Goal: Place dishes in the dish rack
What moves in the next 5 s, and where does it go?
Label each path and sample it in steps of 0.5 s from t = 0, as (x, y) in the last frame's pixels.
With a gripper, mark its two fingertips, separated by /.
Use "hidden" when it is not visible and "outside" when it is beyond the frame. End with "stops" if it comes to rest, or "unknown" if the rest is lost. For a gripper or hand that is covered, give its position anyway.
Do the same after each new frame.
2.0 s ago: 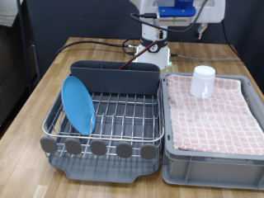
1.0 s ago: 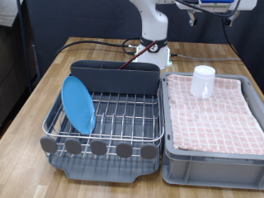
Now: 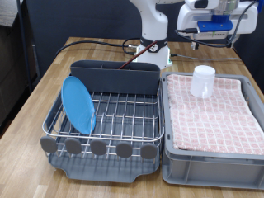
white mug: (203, 82) (203, 82) (203, 82) (203, 82) (203, 82) (203, 82) (202, 82) (202, 82) (198, 77) (193, 70) (189, 66)
gripper: (196, 49)/(224, 47) (205, 59)/(233, 59) (204, 68)/(231, 68) (197, 76)/(224, 77) (192, 83)/(219, 83) (190, 89)/(216, 89) (194, 92)/(211, 92) (201, 93)/(203, 93) (201, 89)/(203, 89) (194, 80)/(196, 80) (189, 74)/(192, 74)

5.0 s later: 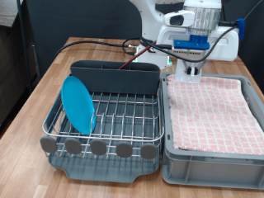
white mug: (189, 66) (174, 75) (161, 85) (160, 91) (162, 100) (163, 110) (161, 120) (156, 130) (151, 142) (149, 152) (148, 160)
gripper: (189, 74)/(192, 74) (176, 82)/(179, 83) (163, 93)/(166, 93) (163, 98)/(166, 98) (167, 104)/(171, 104) (167, 117)/(170, 117) (163, 128)/(167, 129) (157, 139)/(160, 140) (152, 152)/(155, 152) (151, 156)/(154, 156) (144, 153)/(167, 152)

